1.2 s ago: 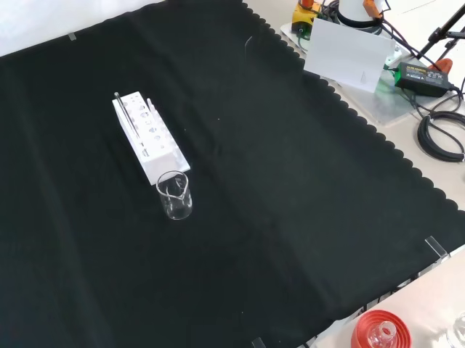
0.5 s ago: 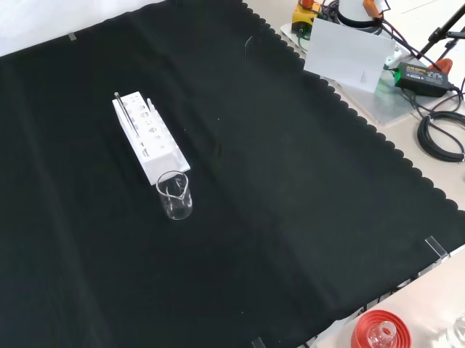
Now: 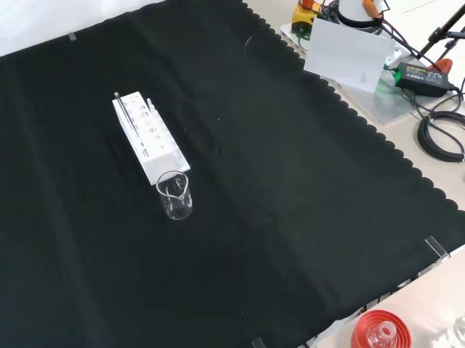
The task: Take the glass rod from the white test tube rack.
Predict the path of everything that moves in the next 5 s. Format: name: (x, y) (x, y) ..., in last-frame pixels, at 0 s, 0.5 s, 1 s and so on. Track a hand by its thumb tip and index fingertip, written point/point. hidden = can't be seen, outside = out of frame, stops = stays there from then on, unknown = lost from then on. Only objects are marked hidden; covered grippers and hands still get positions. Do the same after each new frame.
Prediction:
white five-fingered robot hand: outside outside outside outside (170, 17)/(100, 10) (164, 43)/(96, 45) (155, 58)/(90, 65) (145, 68)/(84, 79) (135, 79)/(78, 93) (135, 85)/(84, 99) (136, 90)/(90, 106)

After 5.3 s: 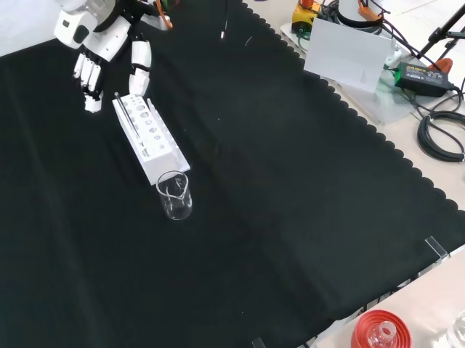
clear glass rod: (134, 128) (134, 128) (134, 128) (134, 128) (134, 128) (134, 128) (136, 128) (137, 119) (135, 104) (139, 87) (148, 75)
white five-fingered robot hand: (136, 94)/(93, 109) (142, 101)/(101, 117) (139, 106)/(103, 120) (136, 103)/(108, 116) (137, 105)/(113, 117) (134, 103)/(120, 113) (131, 102)/(125, 108) (137, 95)/(130, 100) (137, 77)/(128, 83) (147, 58)/(136, 64) (158, 39)/(147, 44)

